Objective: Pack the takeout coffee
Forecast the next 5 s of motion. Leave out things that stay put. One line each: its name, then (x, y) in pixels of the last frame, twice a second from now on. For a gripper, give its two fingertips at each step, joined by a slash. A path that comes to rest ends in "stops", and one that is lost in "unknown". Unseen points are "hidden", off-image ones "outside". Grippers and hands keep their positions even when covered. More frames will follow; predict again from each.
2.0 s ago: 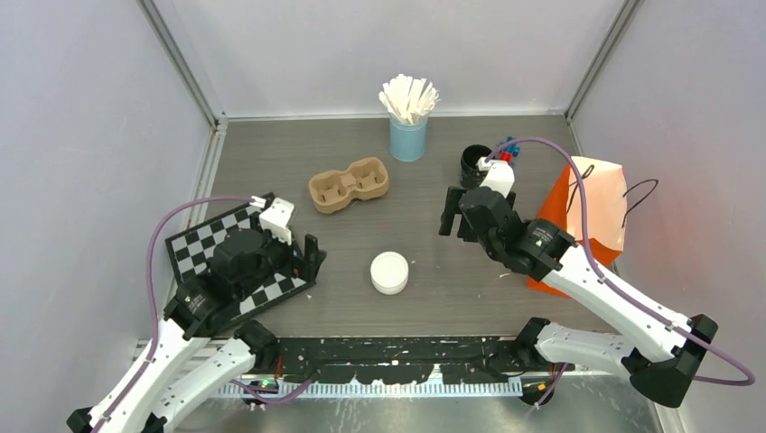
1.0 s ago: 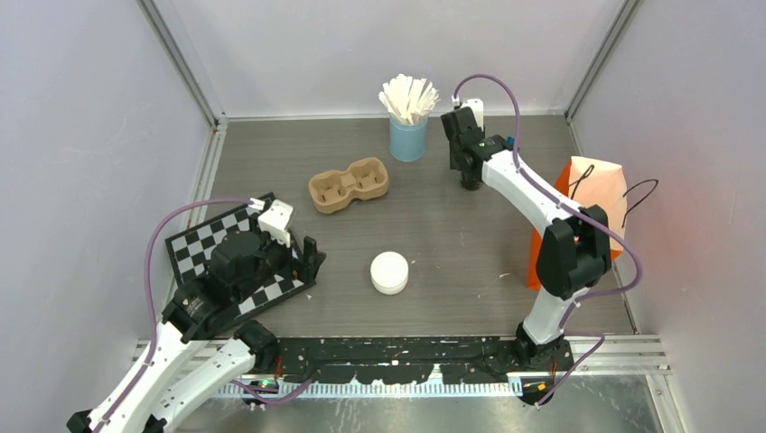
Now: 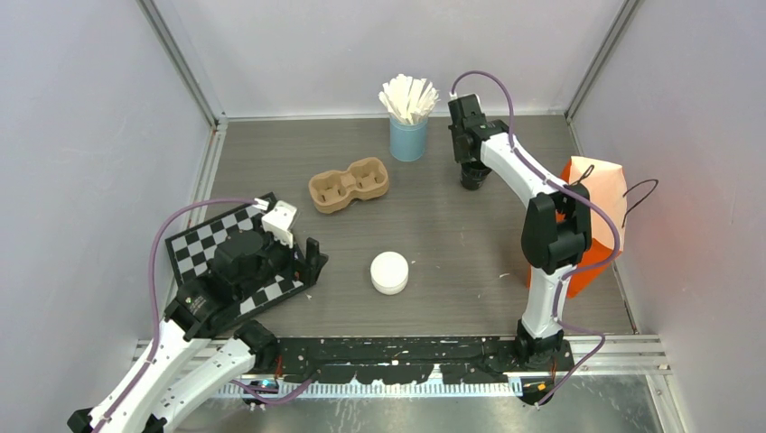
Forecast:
black coffee cup: (478, 169) (478, 169) (478, 169) (478, 169) (478, 169) (479, 171) (479, 171) (479, 165) (466, 194) (446, 241) (431, 272)
robot's left gripper: (293, 238)/(327, 255) (294, 239)/(328, 255) (294, 239)/(328, 256) (294, 239)/(328, 256) (295, 239)/(329, 256) (296, 239)/(329, 256) (297, 240)/(330, 256) (297, 240)/(330, 256) (296, 240)/(330, 256) (306, 248)/(339, 259) (320, 258)/(348, 263)
robot's right gripper: (467, 158)/(472, 157) (464, 157)/(470, 156) (463, 156)/(469, 155) (463, 160)/(468, 159) (465, 160)/(467, 159) (467, 160)/(467, 160) (469, 159)/(470, 159) (472, 151)/(472, 151) (457, 150)/(457, 149) (436, 233)/(437, 232) (425, 265)/(430, 261)

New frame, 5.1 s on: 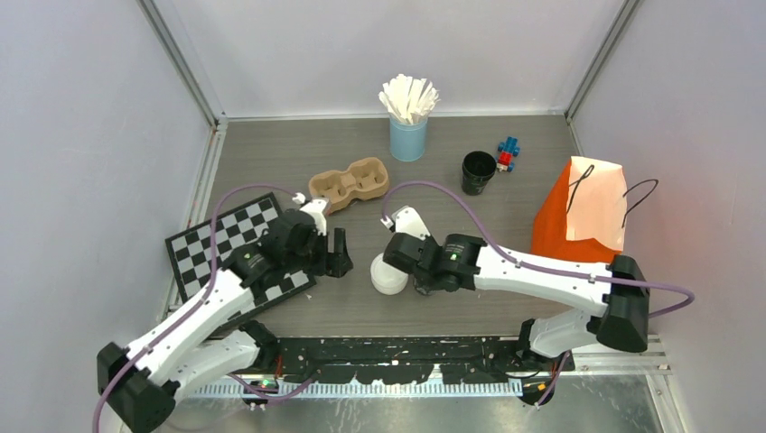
white plastic lid: (389, 269) (388, 270) (389, 270) (389, 270) (389, 270) (388, 269) (385, 264) (377, 261) (364, 264) (356, 262) (354, 262)
robot's left gripper: (325, 260)/(351, 264) (349, 258)/(366, 260) (358, 257)/(370, 260) (364, 254)/(375, 258) (370, 259)/(380, 262) (374, 260)/(374, 260) (373, 250)/(373, 250) (371, 247)/(372, 247) (382, 250)/(383, 250) stops
robot's right gripper: (425, 265)/(431, 261) (433, 265)/(441, 260) (431, 266)/(455, 256) (432, 267)/(456, 258) (433, 268)/(457, 259) (433, 269)/(457, 259) (426, 267)/(449, 257) (406, 261)/(427, 244) (401, 275)/(417, 255) (396, 293)/(404, 273) (397, 281)/(397, 281)

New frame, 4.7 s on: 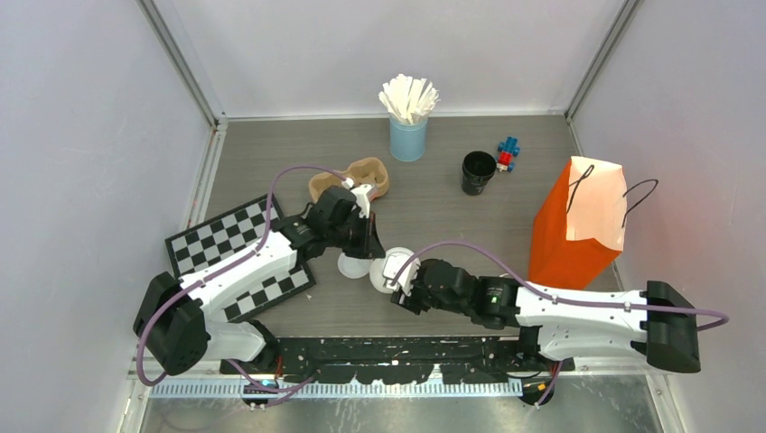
white plastic lid: (399, 266) (390, 273) (388, 284) (388, 300) (392, 307) (398, 285) (400, 252) (397, 244) (399, 249) (402, 251) (409, 249)
robot's left gripper: (383, 253)/(384, 253) (371, 248)/(383, 251) (363, 262)/(363, 292) (379, 295)/(368, 323) (386, 302)/(381, 315) (392, 294)/(392, 297) (396, 254)/(398, 255) (396, 250)/(397, 251) (395, 256)/(396, 257) (395, 258)/(397, 259) (378, 245)/(396, 257)
robot's right gripper: (394, 294)/(400, 277) (396, 279)/(396, 279) (388, 293)/(388, 292) (384, 313)/(384, 313) (386, 312)/(386, 312) (405, 286)/(421, 262) (398, 276)/(416, 241) (393, 275)/(409, 238) (395, 273)/(413, 236) (394, 274)/(410, 238) (402, 268)/(422, 239)

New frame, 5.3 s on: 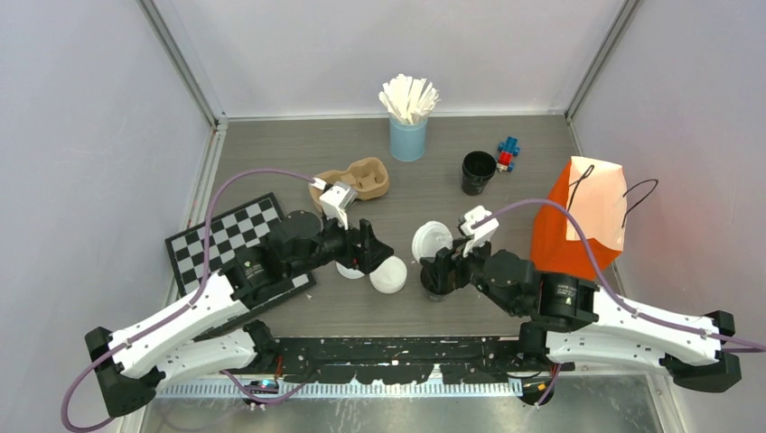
white plastic lid: (432, 243) (440, 267) (438, 273) stops
robot's left gripper: (368, 236)/(392, 248) (364, 258)/(385, 261) (376, 252)/(394, 252) (378, 256)/(395, 255) (378, 256)/(395, 256) (381, 262)/(398, 262) (389, 262)/(403, 263) (401, 265)/(415, 266) (408, 265)/(421, 266) stops
robot's right gripper: (422, 259)/(449, 242) (436, 283)/(466, 271) (433, 281)/(462, 272) (429, 285)/(458, 274) (431, 285)/(461, 274) (430, 283)/(460, 272) (428, 284)/(458, 274) (427, 284)/(458, 273) (427, 284)/(458, 273) (427, 282)/(459, 272) (438, 273)/(467, 267)

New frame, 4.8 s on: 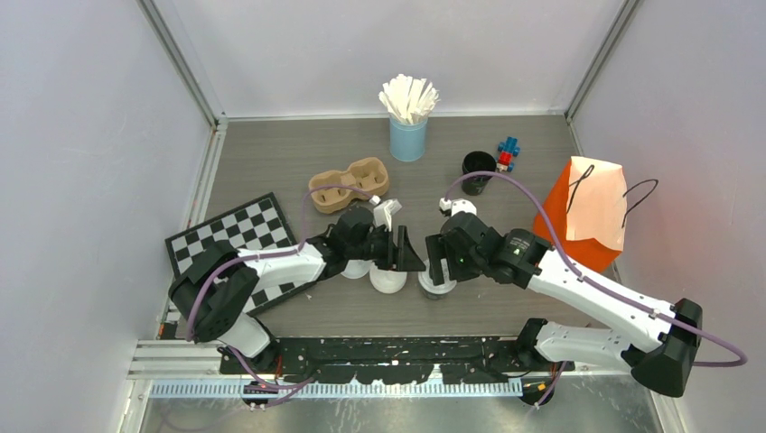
robot's right gripper: (433, 274)/(464, 266) (441, 279)/(466, 274) (443, 275)/(466, 273) (457, 268)/(464, 267) (456, 269)/(460, 270) (452, 266)/(456, 267) (454, 263)/(464, 265) (453, 274)/(462, 276) (453, 275)/(459, 277) (451, 273)/(456, 275) (449, 263)/(463, 267)

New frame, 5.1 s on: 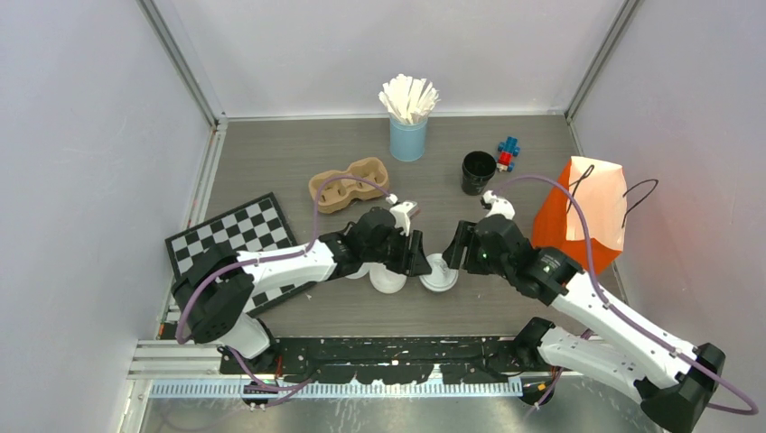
black coffee cup: (438, 274) (438, 272) (438, 272) (438, 272) (439, 270) (449, 257) (469, 232) (471, 219) stops
white plastic lid: (439, 270) (439, 267) (439, 267) (439, 267) (440, 265) (451, 250) (473, 225) (474, 212) stops
robot's left gripper: (419, 265)/(430, 270) (410, 255)/(426, 263) (390, 250)/(406, 261) (365, 252)/(382, 264) (353, 252)/(371, 265) (343, 252)/(361, 266) (342, 253)/(361, 266) (341, 253)/(360, 266) (337, 254)/(356, 269) (328, 253)/(354, 278) (325, 253)/(353, 281)
robot's right gripper: (445, 256)/(468, 258) (446, 260)/(465, 259) (447, 259)/(461, 258) (448, 257)/(459, 256) (449, 259)/(456, 258) (466, 246)/(471, 246) (488, 223)/(492, 224) (489, 210)/(494, 212) (483, 203)/(497, 207) (470, 173)/(482, 175) (465, 165)/(473, 165)

